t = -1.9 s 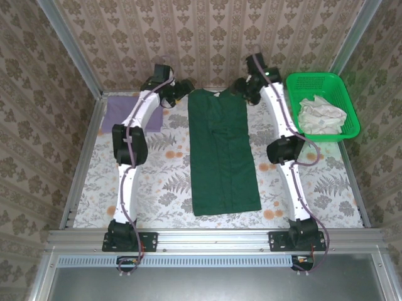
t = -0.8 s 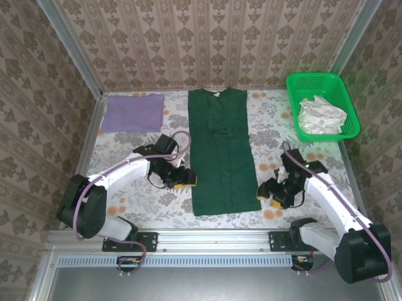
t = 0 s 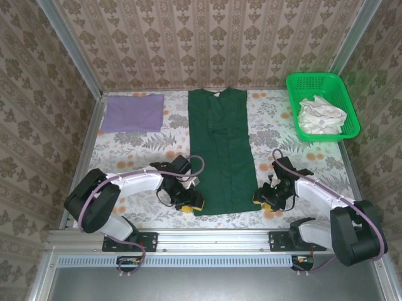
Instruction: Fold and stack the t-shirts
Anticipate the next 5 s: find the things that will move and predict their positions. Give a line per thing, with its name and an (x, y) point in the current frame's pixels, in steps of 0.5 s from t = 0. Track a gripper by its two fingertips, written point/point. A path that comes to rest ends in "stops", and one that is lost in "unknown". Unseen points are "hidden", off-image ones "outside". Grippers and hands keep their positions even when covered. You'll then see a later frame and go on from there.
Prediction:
dark green t-shirt: (222, 152) (222, 152) (222, 154) (222, 150) (222, 138) (221, 132) (221, 131) (221, 131) (221, 132) (220, 134) (216, 149)
robot's left gripper: (192, 210)/(201, 209) (193, 214)/(198, 213) (189, 207)/(189, 207) (188, 200)/(188, 200) (193, 158)/(193, 158) (192, 140)/(192, 140) (194, 136)/(194, 136) (182, 132)/(190, 127) (206, 152)/(211, 151) (198, 170)/(201, 170) (185, 187)/(192, 187)
robot's right gripper: (254, 202)/(262, 207) (257, 205)/(258, 206) (256, 214)/(256, 214) (250, 201)/(251, 201) (254, 154)/(255, 155) (250, 138)/(250, 138) (249, 135)/(250, 136) (251, 125)/(259, 132) (242, 152)/(244, 154) (240, 168)/(240, 168) (241, 184)/(244, 186)

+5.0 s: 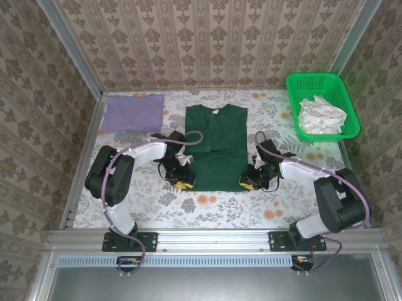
robot's left gripper: (185, 187)/(191, 187) (199, 163)/(205, 162) (203, 146)/(210, 144) (179, 141)/(189, 138) (185, 185)/(194, 180) (193, 193)/(201, 188) (196, 191)/(199, 189) (196, 185)/(196, 185) (185, 195)/(185, 195) (181, 182)/(181, 182) (193, 138)/(193, 138)
robot's right gripper: (241, 184)/(244, 186) (235, 164)/(237, 166) (235, 155)/(238, 158) (243, 150)/(251, 158) (254, 176)/(264, 183) (256, 182)/(263, 187) (258, 184)/(260, 186) (258, 183)/(259, 183) (251, 201)/(251, 201) (248, 192)/(248, 192) (248, 149)/(248, 150)

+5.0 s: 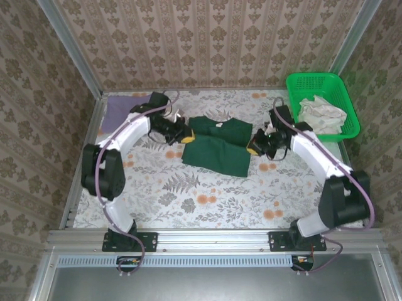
dark green t-shirt: (218, 145) (215, 132) (214, 132) (212, 134) (207, 155) (205, 164) (205, 164) (205, 164) (205, 163) (202, 157) (201, 156)
robot's left gripper: (193, 139)/(193, 139) (190, 104)/(194, 97) (190, 104)/(198, 96) (198, 142)/(202, 139) (189, 180)/(194, 178) (170, 152)/(180, 146) (171, 151)/(178, 147) (173, 150)/(176, 149) (173, 146)/(173, 146) (168, 143)/(170, 142) (170, 131)/(178, 127)
robot's right gripper: (248, 150)/(249, 150) (247, 118)/(252, 124) (244, 119)/(251, 126) (222, 150)/(223, 151) (224, 172)/(227, 173) (226, 146)/(235, 150) (227, 140)/(234, 143) (228, 140)/(232, 141) (232, 135)/(232, 135) (233, 132)/(237, 134) (225, 134)/(231, 137)

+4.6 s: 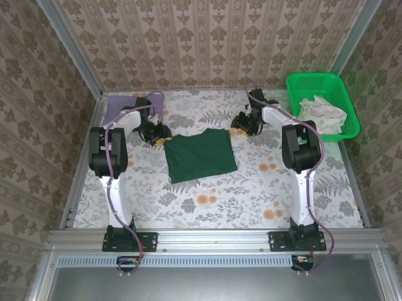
dark green t-shirt: (201, 156) (201, 156) (201, 156) (201, 156) (201, 156) (203, 155) (203, 155) (201, 146) (198, 132) (191, 118) (169, 107)
robot's left gripper: (163, 143)/(170, 139) (184, 139)/(189, 137) (188, 171)/(192, 169) (172, 165)/(182, 159) (165, 161)/(176, 154) (172, 155)/(181, 153) (166, 155)/(180, 153) (173, 151)/(178, 151) (185, 124)/(185, 124) (173, 99)/(173, 99) (153, 92)/(153, 92)
robot's right gripper: (233, 128)/(240, 132) (216, 143)/(222, 146) (218, 165)/(222, 168) (222, 165)/(229, 170) (225, 156)/(233, 162) (227, 156)/(236, 162) (232, 155)/(240, 161) (233, 156)/(242, 163) (239, 157)/(247, 163) (244, 159)/(252, 166) (243, 161)/(251, 168)

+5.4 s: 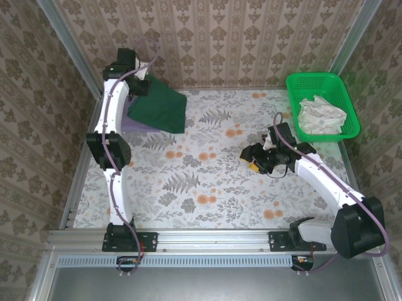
dark green t-shirt: (158, 106) (147, 103) (136, 102) (133, 110) stops
robot's left gripper: (145, 91)/(145, 91) (134, 87)/(134, 87) (123, 85)/(123, 85) (95, 97)/(116, 97) (99, 85)/(121, 75) (109, 153)/(128, 141) (101, 169)/(122, 159) (114, 146)/(136, 142) (122, 146)/(143, 146) stops
robot's right gripper: (241, 159)/(249, 166) (239, 158)/(248, 165) (239, 158)/(247, 165) (239, 154)/(247, 161) (258, 131)/(279, 140) (282, 135)/(306, 143) (271, 147)/(294, 146) (271, 146)/(293, 145) (265, 147)/(287, 145) (270, 136)/(291, 136) (270, 137)/(291, 137)

